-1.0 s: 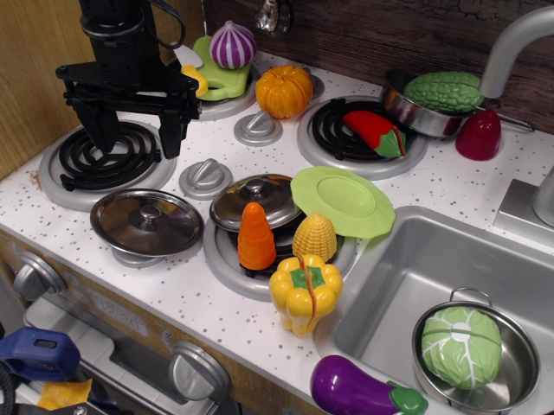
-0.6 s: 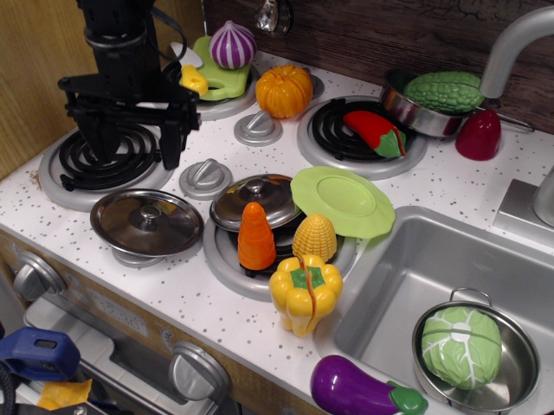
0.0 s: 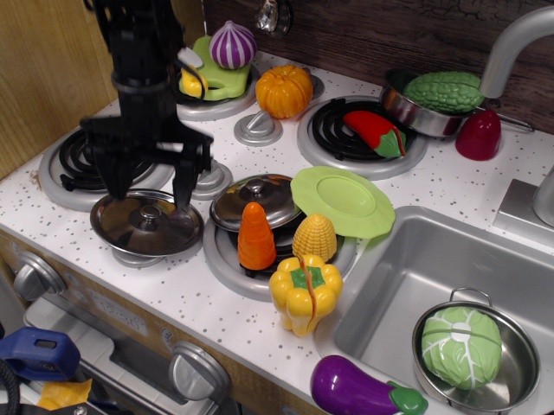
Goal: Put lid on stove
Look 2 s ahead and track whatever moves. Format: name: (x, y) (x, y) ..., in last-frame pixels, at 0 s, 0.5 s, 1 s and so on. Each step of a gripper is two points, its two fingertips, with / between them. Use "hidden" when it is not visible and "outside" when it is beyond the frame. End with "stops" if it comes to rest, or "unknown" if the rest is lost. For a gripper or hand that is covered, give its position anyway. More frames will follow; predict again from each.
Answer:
black robot gripper: (119, 201)/(183, 208) (117, 216)/(178, 226) (118, 222)/(178, 232) (126, 223)/(166, 230) (130, 218)/(154, 222)

